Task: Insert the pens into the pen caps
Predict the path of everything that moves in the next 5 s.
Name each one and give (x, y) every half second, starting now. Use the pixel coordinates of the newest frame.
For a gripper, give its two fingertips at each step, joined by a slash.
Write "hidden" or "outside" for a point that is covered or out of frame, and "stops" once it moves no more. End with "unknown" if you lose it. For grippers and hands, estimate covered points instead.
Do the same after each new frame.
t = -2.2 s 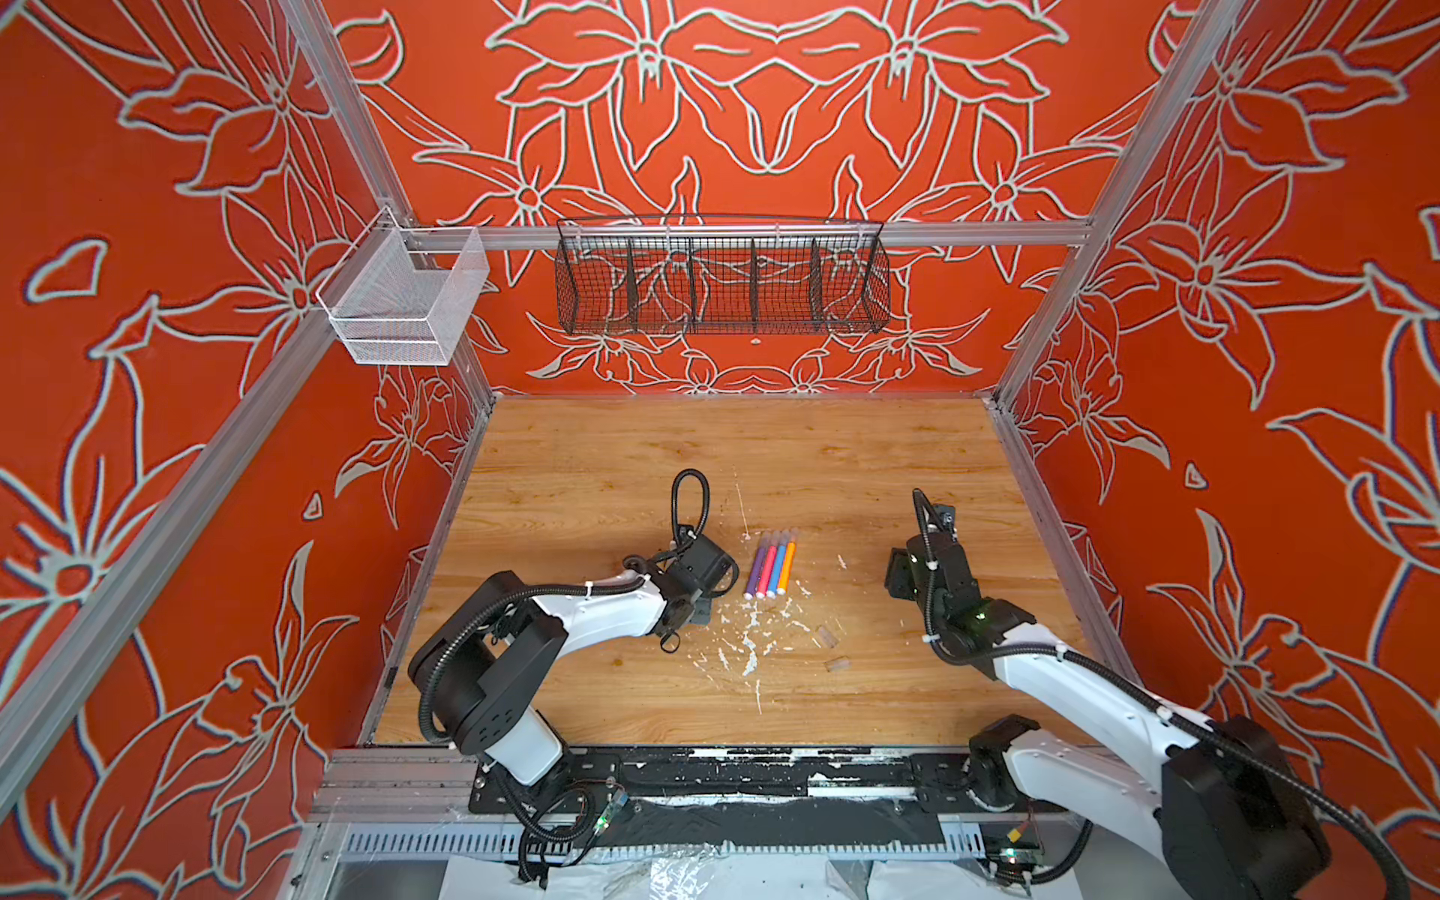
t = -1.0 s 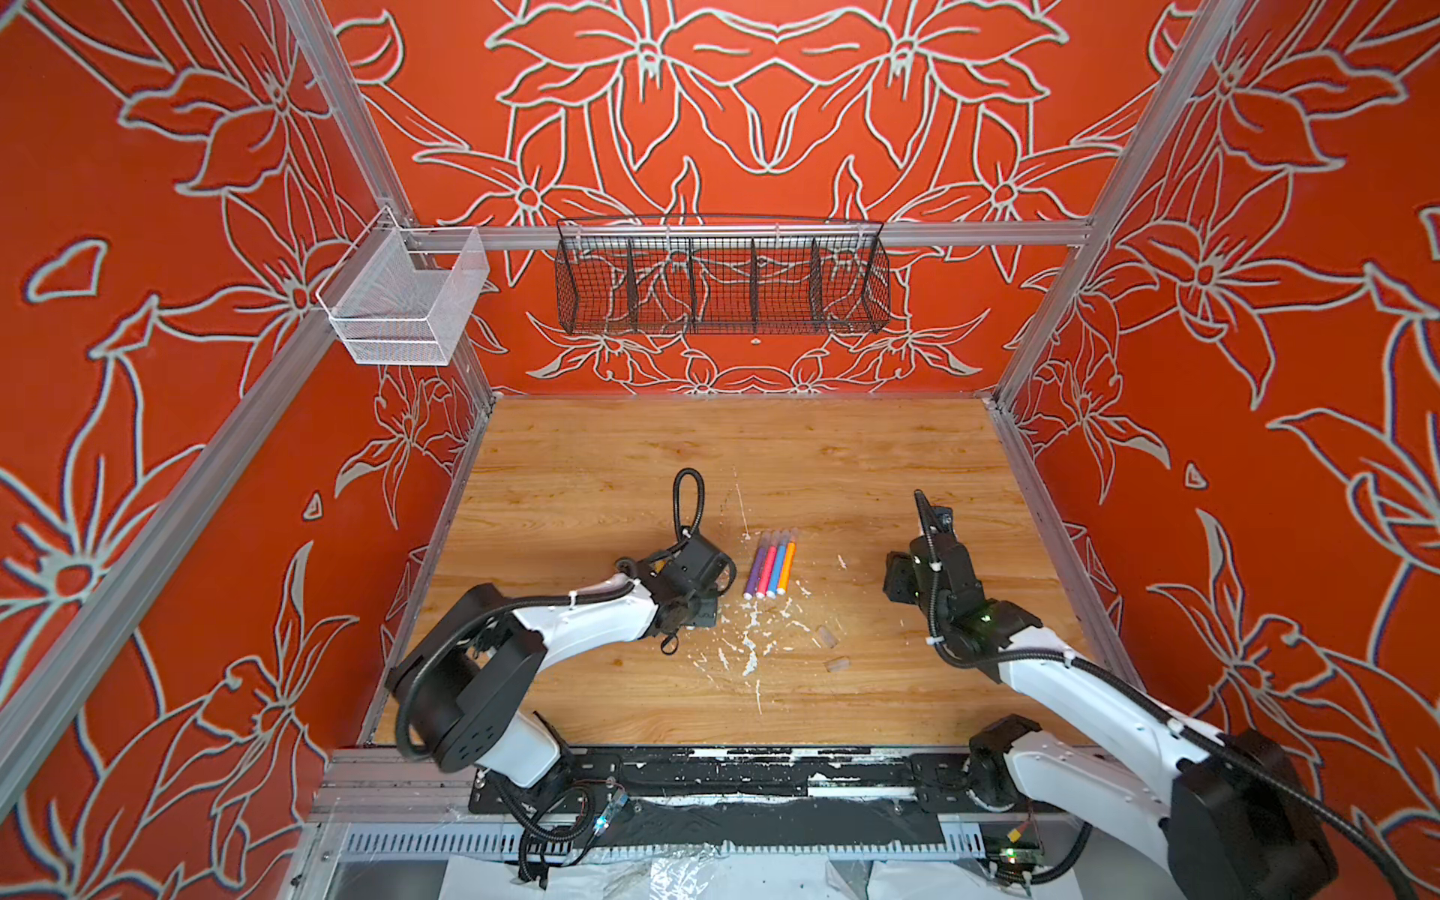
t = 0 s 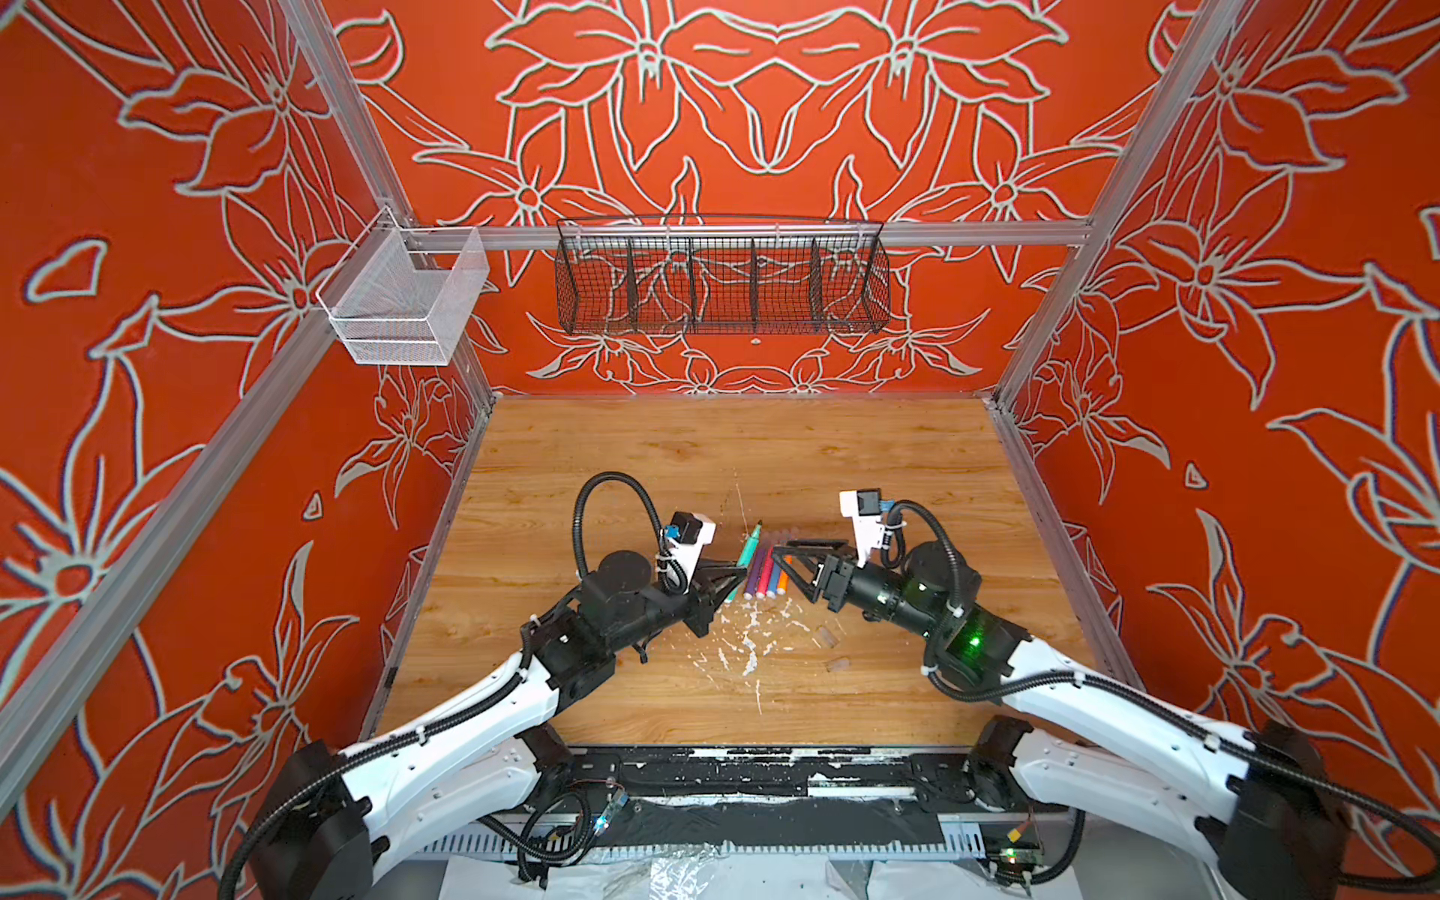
green pen: (745, 560) (743, 569) (741, 571) (739, 571) (738, 568) (736, 562) (725, 547) (719, 537) (712, 541) (701, 542) (698, 545)
left gripper: (738, 569)/(745, 576) (738, 573)/(746, 579) (741, 580)/(751, 585) (744, 583)/(755, 587) (744, 580)/(755, 584) (740, 569)/(752, 574) (730, 555)/(741, 559) (723, 546)/(735, 550) (719, 550)/(730, 553) (708, 551)/(719, 553) (705, 554)/(717, 557)
right gripper: (785, 542)/(776, 556) (760, 537)/(749, 549) (750, 534)/(737, 544) (748, 535)/(734, 542) (747, 538)/(735, 545) (763, 549)/(752, 560) (799, 597)/(797, 621) (820, 628)/(825, 661) (805, 623)/(811, 652) (801, 628)/(806, 646) (802, 626)/(807, 638)

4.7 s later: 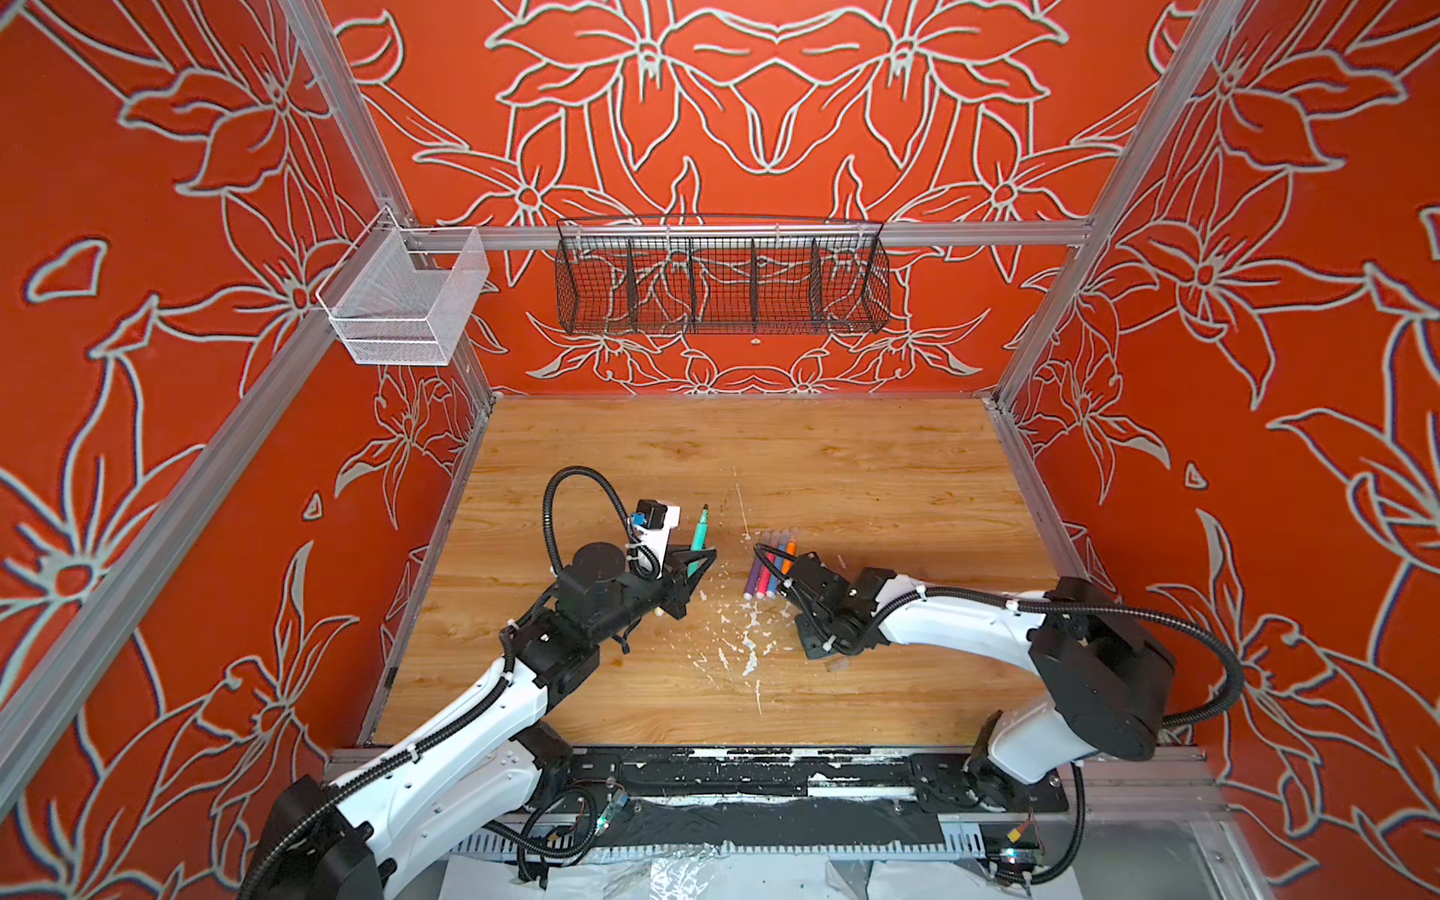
green pen: (698, 542) (698, 546) (709, 561) (724, 578) (749, 580) stops
clear pen cap: hidden hidden hidden (817, 522) (803, 511) (781, 515) (772, 520) (774, 525) (770, 528) (764, 538) (764, 546)
left gripper: (704, 551)/(716, 553) (706, 555)/(717, 559) (719, 572)/(730, 575) (734, 587)/(745, 592) (758, 592)/(770, 596) stops
right gripper: (801, 630)/(806, 643) (803, 624)/(807, 636) (808, 569)/(805, 575) (819, 520)/(812, 526) (806, 506)/(796, 513) (783, 511)/(774, 520) (774, 515)/(765, 522) (776, 520)/(767, 527) (772, 524)/(765, 530) (766, 532)/(759, 541) (773, 537)/(764, 548)

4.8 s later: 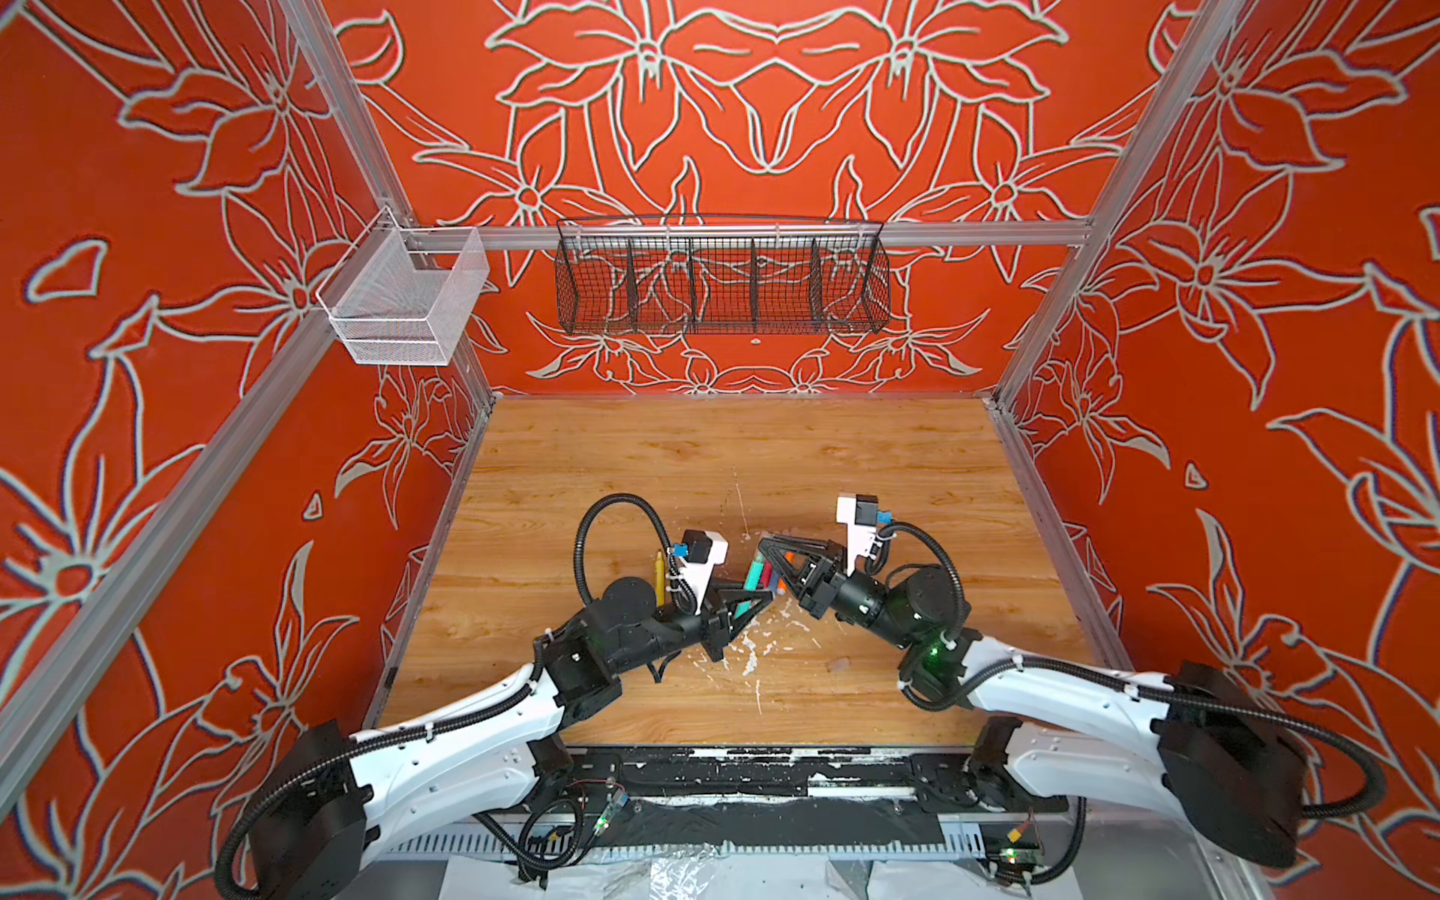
green pen: (749, 578) (751, 580) (753, 582) (760, 594) (759, 596) (762, 583) (767, 570) (753, 560) (737, 558) (721, 557) (706, 556)
clear pen cap: (763, 544) (766, 549) (769, 553) (775, 567) (774, 567) (778, 555) (784, 543) (771, 533) (753, 529) (734, 528) (716, 526)
left gripper: (760, 589)/(772, 594) (762, 592)/(773, 596) (763, 594)/(774, 598) (767, 604)/(778, 608) (765, 605)/(777, 610) (768, 592)/(780, 598) (774, 579)/(785, 586) (762, 569)/(773, 574) (746, 567)/(757, 571) (729, 567)/(740, 571) (711, 567)/(722, 569)
right gripper: (767, 535)/(758, 544) (782, 540)/(772, 554) (797, 544)/(786, 563) (789, 541)/(776, 557) (776, 542)/(766, 552) (780, 529)/(771, 538) (787, 517)/(779, 526) (774, 508)/(766, 517) (755, 504)/(747, 513) (781, 516)/(760, 530) (819, 531)/(783, 551)

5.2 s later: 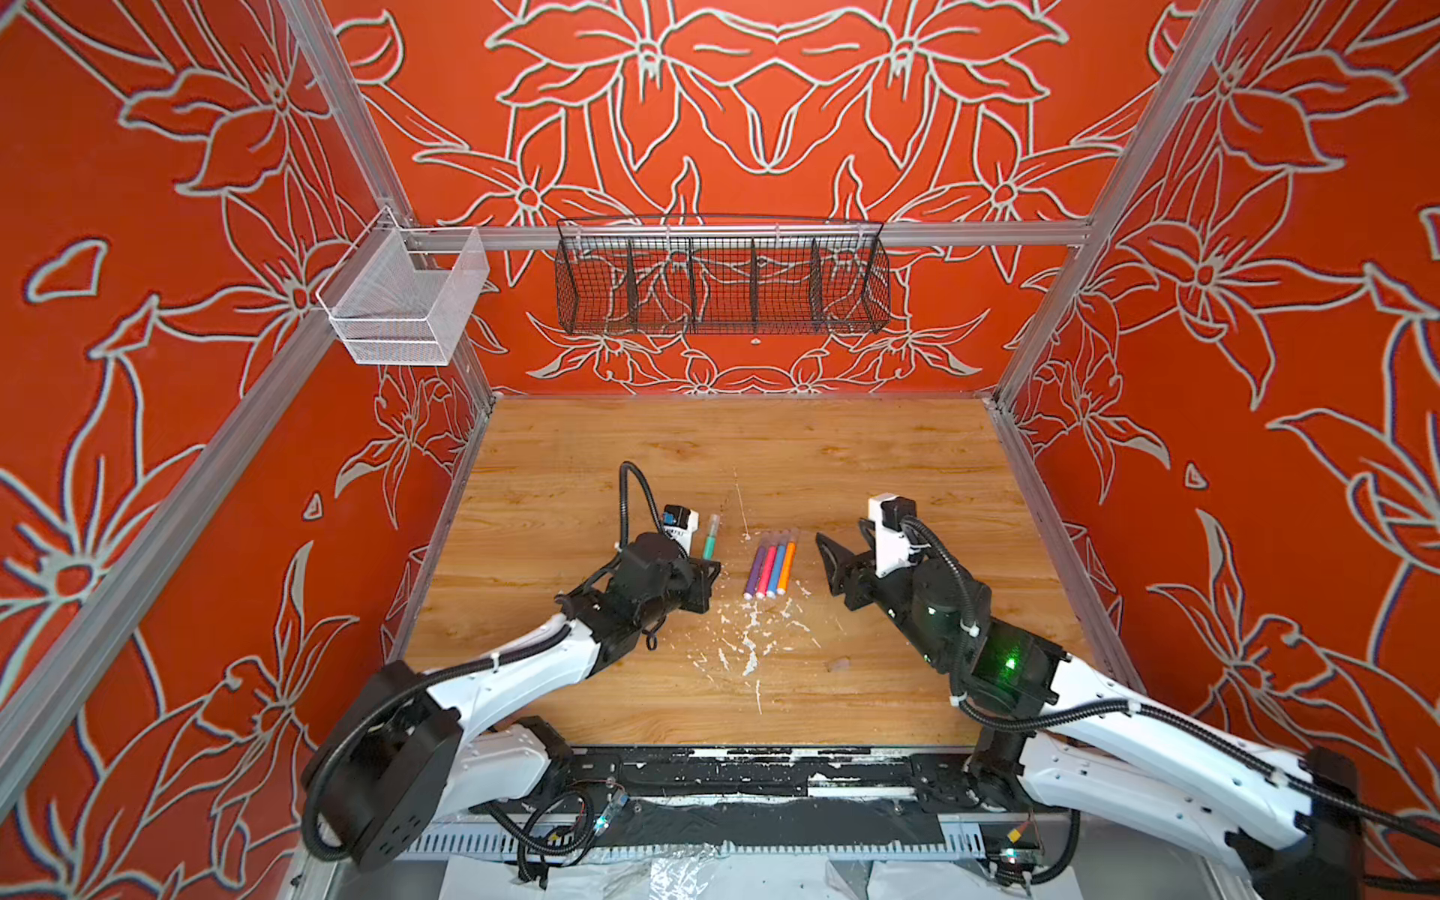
green pen: (709, 553) (727, 553) hidden hidden (749, 578) stops
clear pen cap: (713, 524) (729, 520) hidden hidden (754, 551) stops
left gripper: (709, 562)/(720, 565) (727, 569)/(738, 571) (739, 578)/(749, 580) (743, 580)/(752, 582) (743, 578)/(757, 580) (731, 581)/(747, 583) (687, 599)/(705, 601) (662, 618)/(680, 620) (664, 609)/(684, 609) (667, 601)/(686, 601) (679, 598)/(691, 599)
right gripper: (857, 522)/(817, 535) (893, 556)/(875, 542) (887, 568)/(869, 557) (885, 568)/(867, 557) (884, 567)/(866, 556) (884, 565)/(865, 554) (883, 565)/(864, 553) (882, 565)/(862, 553) (882, 565)/(862, 553) (882, 564)/(862, 553) (860, 561)/(840, 553)

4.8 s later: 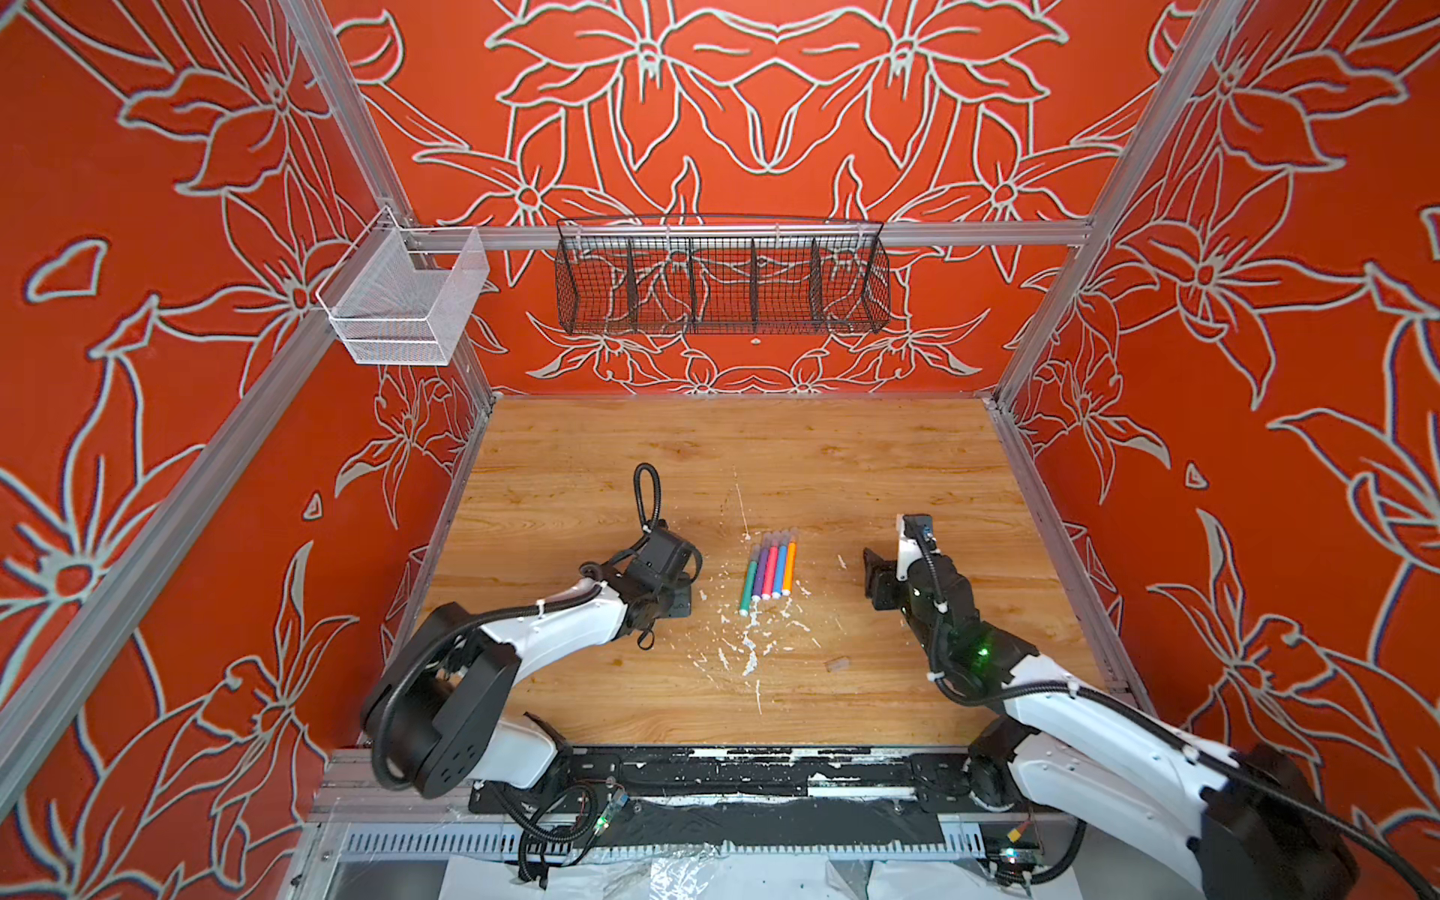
left gripper: (675, 601)/(686, 601) (688, 593)/(699, 596) (701, 587)/(711, 592) (711, 589)/(722, 594) stops
right gripper: (884, 562)/(864, 551) (812, 559)/(793, 558) (753, 553)/(735, 560) (733, 549)/(715, 556) (729, 551)/(711, 558) (729, 554)/(711, 561) (751, 553)/(734, 558) (805, 594)/(788, 604) (834, 645)/(820, 666) (825, 655)/(819, 684) (818, 648)/(817, 676)

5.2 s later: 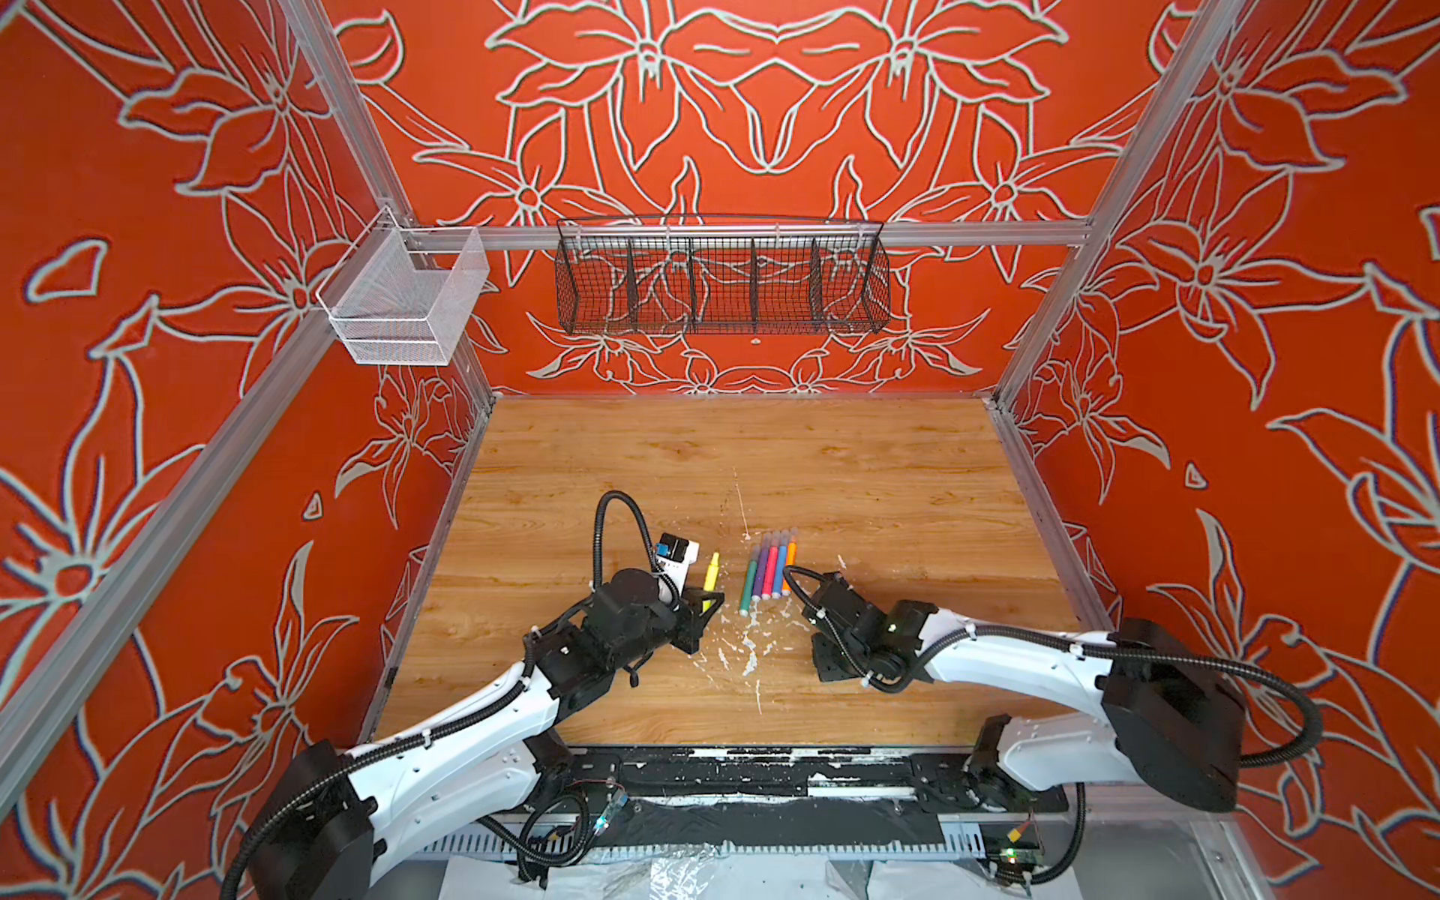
yellow pen: (709, 583) (709, 583) (709, 583) (707, 583) (706, 592) (712, 597) (722, 603) stops
left gripper: (713, 592)/(724, 596) (713, 592)/(724, 596) (711, 594)/(723, 598) (711, 594)/(722, 598) (713, 601)/(724, 606) (721, 607)/(733, 611) (731, 613)/(742, 618) stops
right gripper: (817, 646)/(817, 673) (808, 642)/(812, 666) (806, 647)/(810, 666) (806, 652)/(810, 664) (813, 634)/(814, 646) (804, 593)/(800, 602) (782, 569)/(776, 577) (760, 545)/(752, 552) (756, 546)/(747, 553) (746, 551)/(739, 558) (740, 551)/(734, 558)

